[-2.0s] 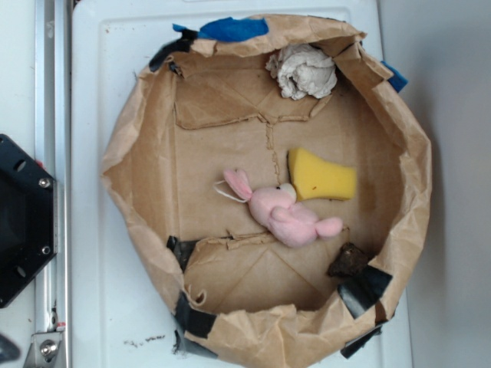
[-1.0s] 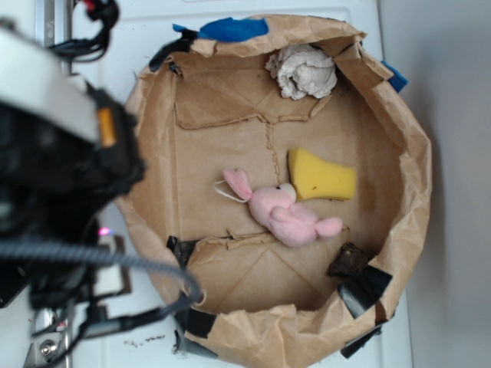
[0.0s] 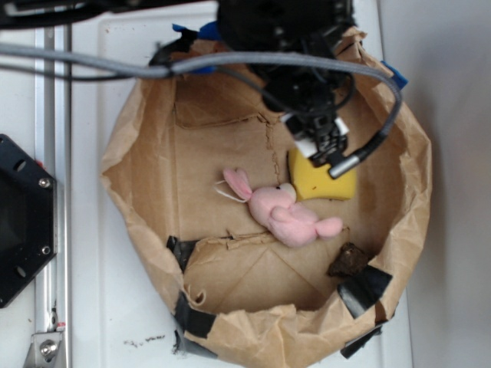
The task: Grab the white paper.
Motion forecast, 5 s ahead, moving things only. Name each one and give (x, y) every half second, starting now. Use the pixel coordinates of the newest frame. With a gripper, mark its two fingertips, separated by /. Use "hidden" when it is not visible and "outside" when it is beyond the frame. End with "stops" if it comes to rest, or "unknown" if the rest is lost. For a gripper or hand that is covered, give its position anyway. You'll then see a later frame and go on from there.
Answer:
robot's right gripper: (270, 73)/(316, 144) (285, 74)/(330, 142) (290, 78)/(339, 143) (287, 109)/(344, 167) (272, 115)/(328, 169) (258, 108)/(311, 154) (269, 78)/(324, 121) (266, 65)/(321, 107) (264, 63)/(318, 105) (272, 62)/(325, 104) (298, 65)/(338, 106)

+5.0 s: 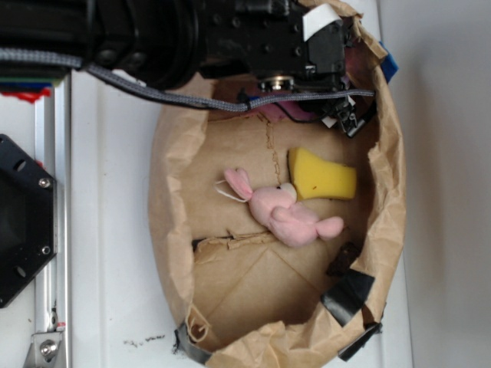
crumpled white paper: hidden hidden hidden (305, 79) (305, 81) (304, 82) (304, 83) (303, 83) (298, 81) (297, 84) (296, 85)
robot's right gripper: (298, 65)/(338, 106) (305, 73)/(333, 101) (300, 79)/(321, 102) (299, 133)/(309, 151) (276, 164)/(285, 189) (267, 134)/(291, 191) (232, 110)/(275, 177) (242, 111)/(287, 170) (328, 37)/(377, 91) (331, 40)/(378, 94) (315, 59)/(359, 119)

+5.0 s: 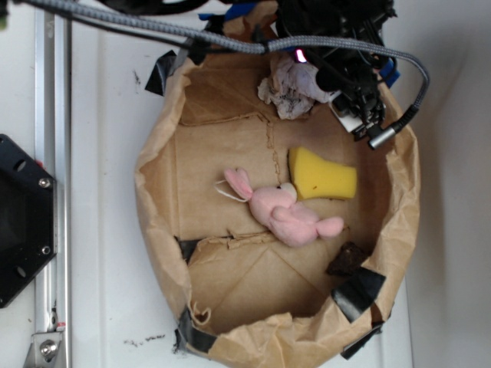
crumpled white paper: (296, 85) (296, 85) (298, 83) (300, 78) (298, 71) (298, 71) (299, 69) (300, 68) (300, 67) hidden hidden
robot's right gripper: (315, 59)/(359, 119) (301, 86)/(343, 146) (288, 93)/(328, 152) (276, 78)/(321, 130) (253, 79)/(303, 127) (243, 81)/(293, 128) (238, 89)/(287, 137) (248, 96)/(297, 143) (269, 83)/(318, 129) (272, 61)/(321, 105) (279, 59)/(321, 97)

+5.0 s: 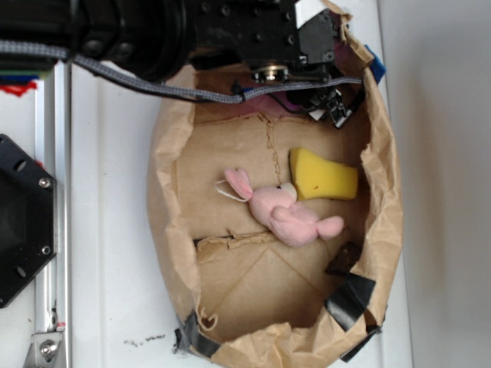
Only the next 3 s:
crumpled white paper: hidden hidden hidden (303, 73) (309, 92) (273, 142) (257, 175)
robot's right gripper: (279, 59)/(321, 97) (288, 64)/(315, 88) (288, 64)/(314, 88) (294, 73)/(318, 98) (294, 104)/(314, 136) (255, 149)/(269, 189) (245, 174)/(252, 218)

